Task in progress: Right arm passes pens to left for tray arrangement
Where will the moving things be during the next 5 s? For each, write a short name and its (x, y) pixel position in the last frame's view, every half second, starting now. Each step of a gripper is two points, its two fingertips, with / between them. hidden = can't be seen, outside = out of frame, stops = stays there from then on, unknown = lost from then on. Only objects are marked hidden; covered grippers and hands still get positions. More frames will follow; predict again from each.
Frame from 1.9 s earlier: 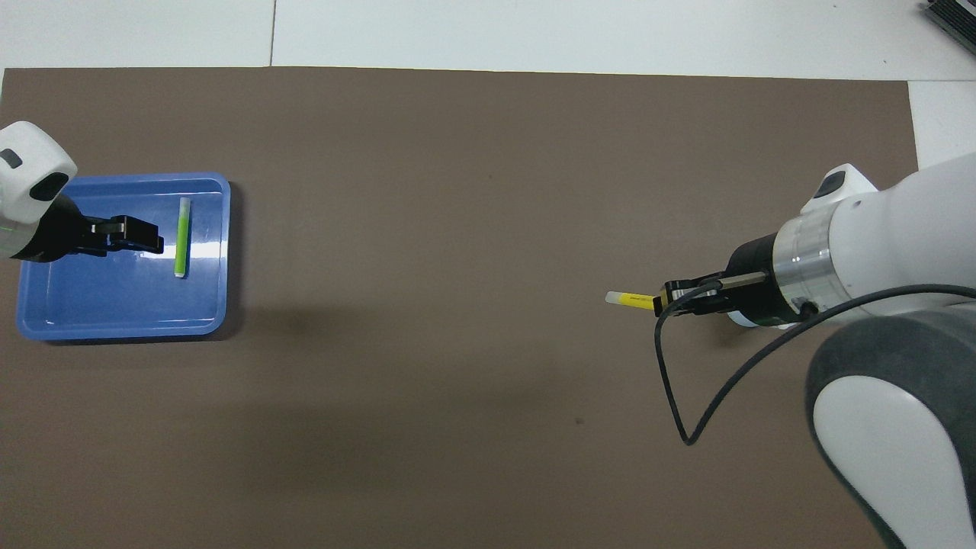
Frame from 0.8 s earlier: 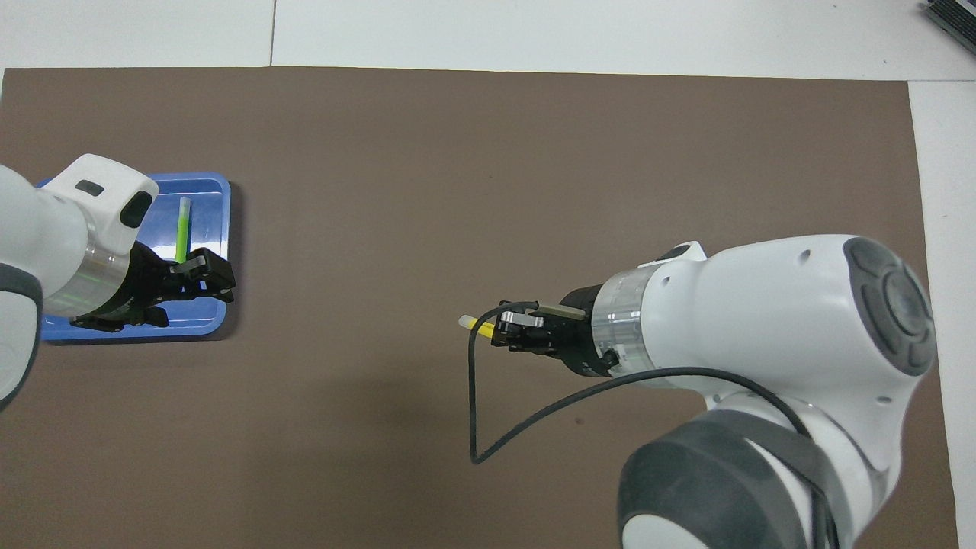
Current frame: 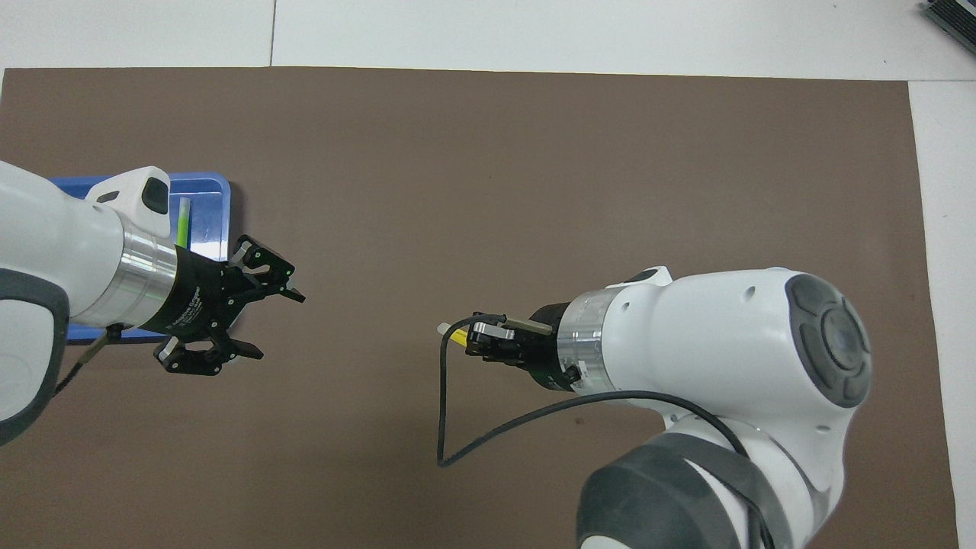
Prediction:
yellow pen: (462, 339) (462, 339) (460, 339) (459, 339) (454, 335) (448, 331) (446, 331) (444, 330) (444, 323) stops
robot's left gripper: (294, 295)/(254, 347) (355, 305)/(326, 361) (389, 300)/(366, 359) (419, 303)/(400, 363) (447, 298)/(438, 353) (443, 293)/(436, 348) (441, 287)/(436, 342) (439, 285)/(435, 337) stops
robot's right gripper: (484, 352)/(471, 348) (484, 352)/(471, 347) (481, 353)/(468, 348) (481, 352)/(468, 348) (474, 346)/(462, 341) (473, 347)/(460, 341) (473, 346)/(460, 341) (469, 347)/(456, 341) stops

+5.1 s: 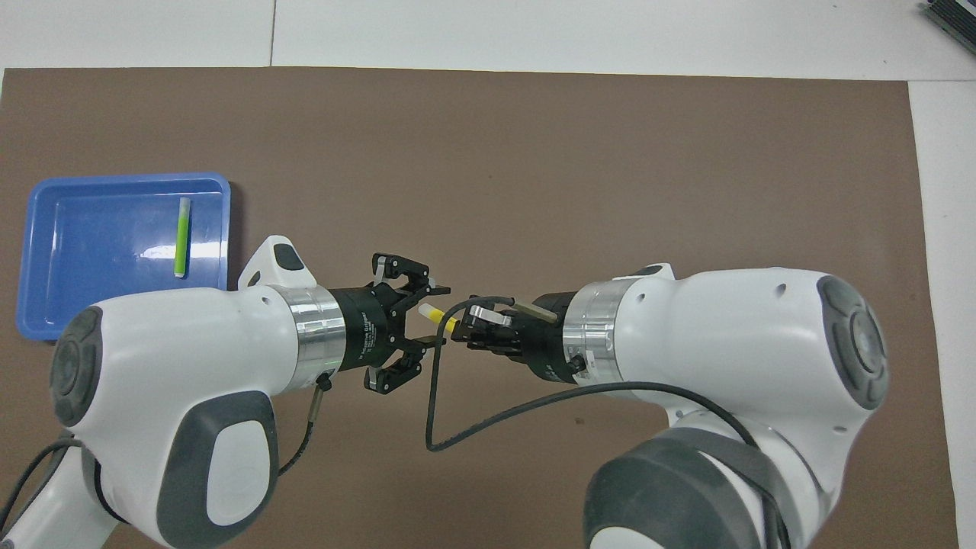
yellow pen: (444, 320) (444, 320) (444, 320) (444, 321) (445, 323) (445, 323) (445, 324) (438, 324) (410, 320) (363, 315) (247, 295)
robot's left gripper: (441, 286)/(438, 333) (453, 290)/(450, 334) (454, 293)/(451, 332) (455, 298)/(452, 330) (455, 308)/(454, 323) (455, 309)/(454, 323) (455, 309)/(454, 323) (455, 309)/(454, 323) (434, 312)/(430, 326) (335, 296)/(327, 307) (227, 277)/(216, 286)
robot's right gripper: (469, 339)/(456, 334) (469, 339)/(456, 334) (469, 339)/(456, 334) (469, 339)/(457, 334) (471, 338)/(458, 332) (471, 337)/(458, 332) (477, 341)/(454, 331) (504, 359)/(441, 331) (581, 354)/(512, 340) (718, 328)/(650, 334) (772, 321)/(706, 335)

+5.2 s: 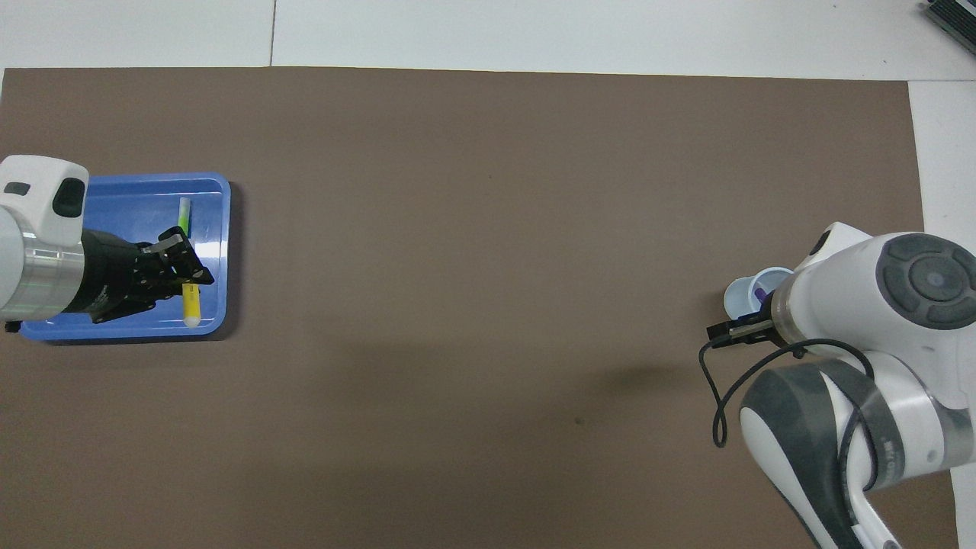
yellow pen: (191, 285) (139, 285) (81, 289) (64, 295) (57, 284) (80, 266) (110, 247) (117, 247) (131, 238) (131, 237) (139, 235)
purple pen: (770, 307) (770, 307) (771, 307) (772, 307) (776, 303) (768, 293) (755, 281) (702, 283) (565, 298) (534, 298) (504, 307)
robot's left gripper: (204, 275)/(193, 283) (144, 274)/(132, 280) (95, 286)/(81, 289) (78, 293)/(62, 292) (62, 285)/(47, 285) (103, 253)/(90, 252) (121, 244)/(109, 244) (131, 241)/(119, 241) (140, 236)/(129, 236) stops
robot's right gripper: (790, 321)/(723, 336) (825, 319)/(764, 336) (804, 323)/(770, 333) (793, 327)/(783, 330) (797, 321)/(787, 325) (837, 310)/(825, 315) (793, 303)/(782, 307) (688, 309)/(677, 309) (584, 334)/(572, 331) (557, 329)/(545, 326) (522, 343)/(512, 339)

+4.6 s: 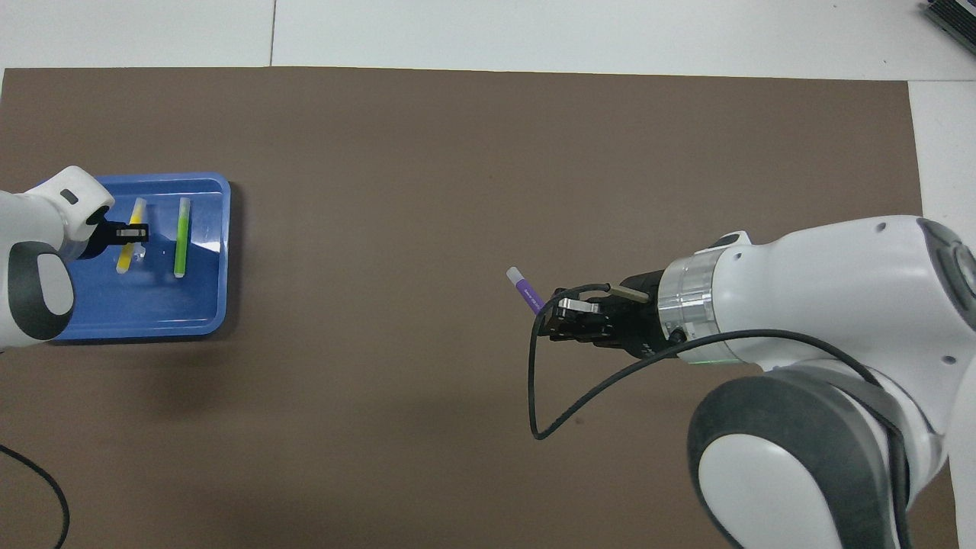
purple pen: (531, 297) (501, 308) (494, 308) (477, 313) stops
robot's left gripper: (140, 233)/(129, 233) (148, 230)/(131, 231) (157, 230)/(121, 231) (159, 230)/(119, 231) (165, 230)/(116, 230) (157, 233)/(105, 232) (155, 242)/(95, 246) (212, 285)/(142, 288) (250, 292)/(175, 308) stops
robot's right gripper: (550, 332)/(539, 328) (519, 344)/(509, 340) (512, 345)/(501, 341) (496, 351)/(484, 348) stops

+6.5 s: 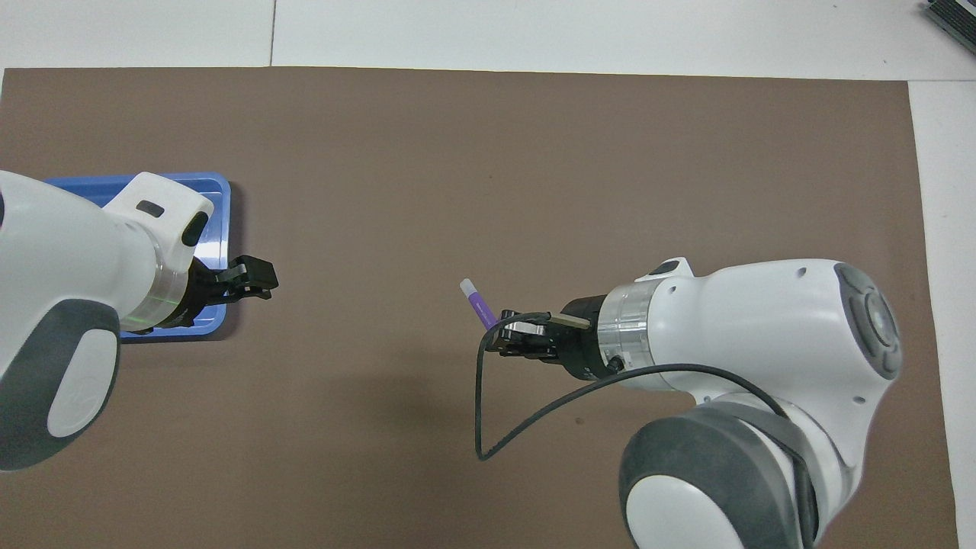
purple pen: (482, 310) (486, 307) (488, 306) (482, 308) (474, 316) (442, 338) (416, 334) (403, 327) stops
robot's left gripper: (261, 289)/(190, 315) (306, 293)/(242, 338) (299, 290)/(237, 337) (300, 289)/(247, 336) (320, 270)/(281, 328) (352, 268)/(323, 330) (385, 284)/(357, 346) (410, 298)/(381, 360) (420, 303)/(390, 364) (429, 308)/(402, 364) (428, 314)/(407, 358)
robot's right gripper: (500, 348)/(489, 344) (500, 347)/(489, 344) (505, 343)/(494, 339) (501, 346)/(490, 343) (491, 354)/(480, 351) (456, 385)/(443, 383) (430, 371)/(418, 370) (419, 366)/(406, 365) (420, 365)/(407, 364) (421, 363)/(409, 362) (424, 372)/(412, 372)

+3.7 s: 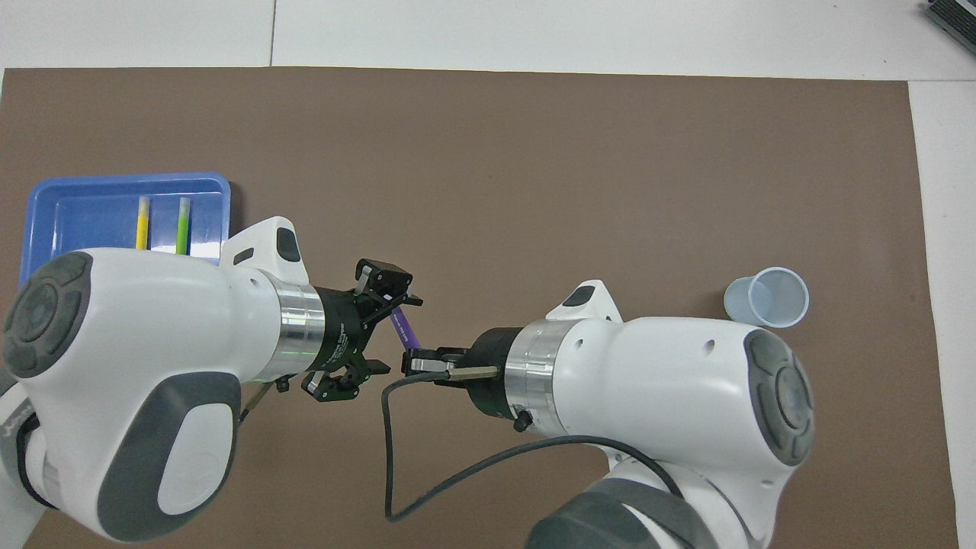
robot's left gripper: (412, 299)/(383, 361) (427, 306)/(399, 365) (428, 311)/(405, 361) (428, 315)/(407, 357) (427, 318)/(409, 354) (426, 321)/(412, 351) (423, 332)/(416, 345) (423, 332)/(416, 345) (422, 331)/(416, 344) (423, 331)/(416, 344) (411, 324)/(405, 337)
robot's right gripper: (419, 365)/(406, 364) (421, 363)/(408, 362) (422, 365)/(409, 364) (430, 370)/(417, 370) (430, 370)/(418, 370) (430, 370)/(418, 370) (433, 367)/(420, 367) (433, 367)/(420, 367) (463, 363)/(419, 364) (563, 361)/(494, 369) (681, 338)/(615, 353)

